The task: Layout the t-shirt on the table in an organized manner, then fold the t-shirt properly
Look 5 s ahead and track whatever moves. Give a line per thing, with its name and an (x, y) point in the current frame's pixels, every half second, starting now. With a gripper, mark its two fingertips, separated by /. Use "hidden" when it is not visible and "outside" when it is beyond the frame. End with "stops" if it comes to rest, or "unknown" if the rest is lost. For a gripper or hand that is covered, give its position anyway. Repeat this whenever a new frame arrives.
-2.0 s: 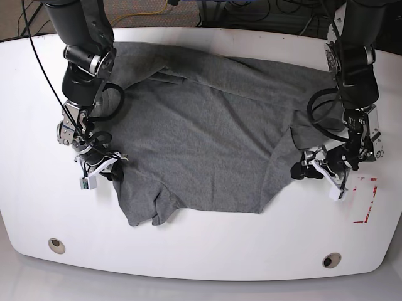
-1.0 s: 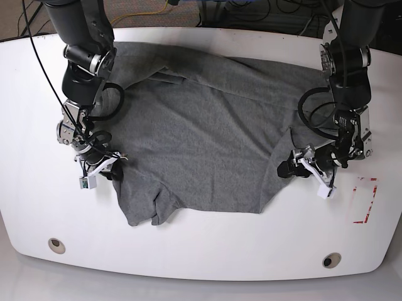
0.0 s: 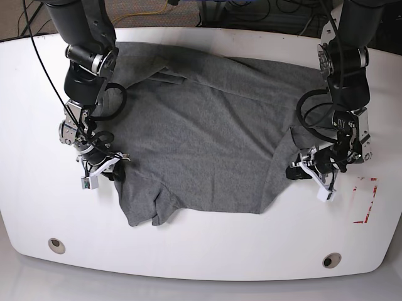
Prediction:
robot's left gripper: (294, 181)/(290, 181) (302, 191)/(297, 190) (309, 190)/(295, 190) (307, 178)/(291, 179) (296, 176)/(292, 176) (295, 177)/(294, 177) (300, 196)/(299, 195) (302, 192)/(299, 191) (306, 192)/(304, 192) (318, 209)/(316, 209) (325, 203)/(316, 204)

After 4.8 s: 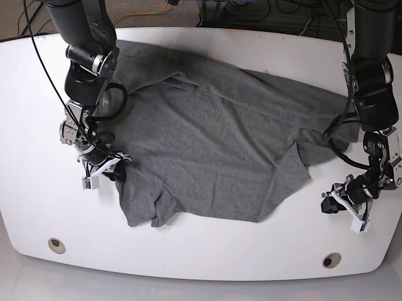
robot's left gripper: (327, 213)/(324, 213) (327, 194)/(309, 196) (309, 181)/(294, 182) (306, 181)/(292, 182) (303, 181)/(295, 182) (305, 181)/(294, 182) (305, 181)/(295, 182) (309, 187)/(299, 188) (312, 188)/(302, 189) (304, 185)/(299, 185) (302, 185)/(300, 185)

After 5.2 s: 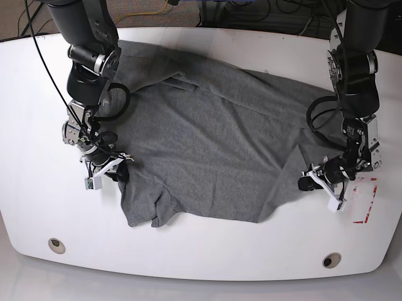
grey t-shirt: (212, 134) (214, 136) (216, 137) (219, 138) (220, 138) (221, 138) (222, 139) (224, 139) (224, 139) (222, 137) (221, 137)
robot's left gripper: (303, 191)/(302, 191) (305, 196)/(304, 196) (310, 197)/(308, 197) (321, 209)/(319, 209) (321, 209)/(319, 209) (329, 213)/(327, 213) (337, 217)/(334, 217) (346, 221)/(344, 221) (358, 230)/(356, 230) (373, 227)/(351, 233) (382, 228)/(358, 232)

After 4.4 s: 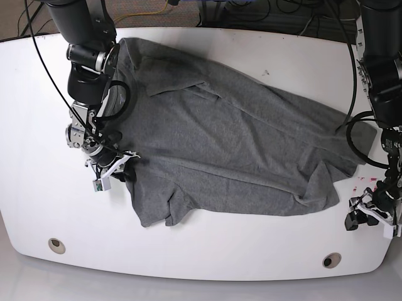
robot's left gripper: (369, 229)/(351, 232) (382, 229)/(359, 235) (366, 196)/(342, 196) (387, 170)/(366, 174) outside/(382, 167) outside/(383, 173) outside/(382, 172) outside/(383, 169) (394, 162)/(373, 170) (370, 160)/(349, 164) (360, 150)/(345, 150)
robot's right gripper: (132, 179)/(128, 179) (128, 178)/(123, 179) (136, 191)/(103, 200) (122, 154)/(86, 162) (134, 100)/(97, 107) (135, 74)/(99, 78) (138, 65)/(104, 68) (127, 68)/(120, 68) (124, 68)/(120, 68) stops

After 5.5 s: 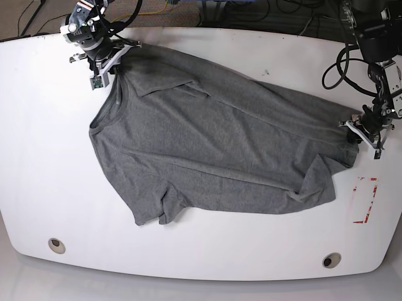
grey t-shirt: (216, 136) (214, 127) (213, 122) (212, 119) stops
robot's left gripper: (353, 143)/(350, 143) (360, 109)/(358, 109) (352, 89)/(349, 89) (352, 88)/(349, 87) (366, 98)/(340, 90) (377, 112)/(350, 103) (393, 144)/(365, 139) (396, 175)/(369, 172) (385, 180)/(358, 177) (382, 171)/(357, 167) (381, 171)/(355, 168)
robot's right gripper: (117, 74)/(113, 74) (102, 80)/(98, 81) (97, 74)/(94, 75) (98, 65)/(95, 65) (109, 65)/(81, 71) (108, 76)/(75, 84) (97, 120)/(64, 127) (101, 156)/(70, 160) (112, 172)/(85, 173) (121, 172)/(95, 171) (128, 174)/(107, 173)

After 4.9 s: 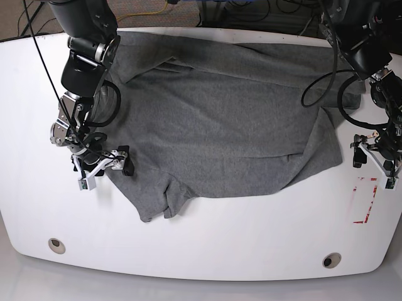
robot's left gripper: (382, 172)/(357, 169) (366, 162)/(343, 160) (353, 166)/(330, 167) (345, 166)/(325, 170) (340, 167)/(321, 170) (332, 165)/(329, 165) (333, 178)/(330, 179) (336, 186)/(333, 187) (338, 174)/(327, 175) (339, 165)/(323, 167) (324, 166)/(323, 166)
robot's right gripper: (130, 174)/(105, 173) (121, 170)/(116, 170) (120, 170)/(117, 170) (120, 170)/(118, 170) (120, 170)/(118, 170) (120, 170)/(118, 170) (118, 170)/(115, 170) (113, 172)/(110, 172) (117, 171)/(114, 171) stops

